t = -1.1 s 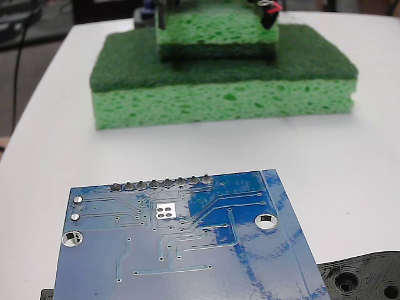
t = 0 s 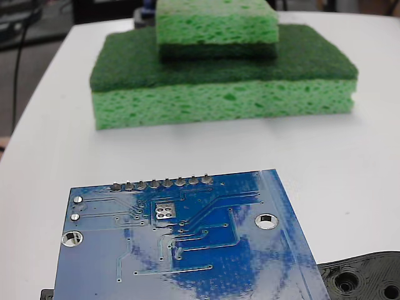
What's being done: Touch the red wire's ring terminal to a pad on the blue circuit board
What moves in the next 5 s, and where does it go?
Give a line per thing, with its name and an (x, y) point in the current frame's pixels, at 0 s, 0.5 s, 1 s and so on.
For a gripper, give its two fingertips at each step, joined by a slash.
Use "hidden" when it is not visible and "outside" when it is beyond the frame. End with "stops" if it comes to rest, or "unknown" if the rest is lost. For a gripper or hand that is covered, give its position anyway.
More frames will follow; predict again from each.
red wire with ring terminal: hidden hidden (208, 93) (184, 160) (183, 171) (183, 174) (184, 171) hidden hidden hidden (275, 7)
black gripper: outside outside (9, 89)/(193, 56) (3, 139)/(173, 110) (8, 152)/(175, 121) (13, 155)/(180, 123) (19, 151)/(189, 120) outside outside (169, 4)/(275, 11) (165, 22)/(269, 29)

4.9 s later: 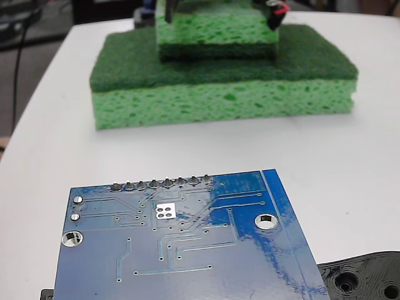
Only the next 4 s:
red wire with ring terminal: (279, 7) (259, 6) stops
black gripper: (169, 22)/(273, 29) (152, 24)/(257, 29) stops

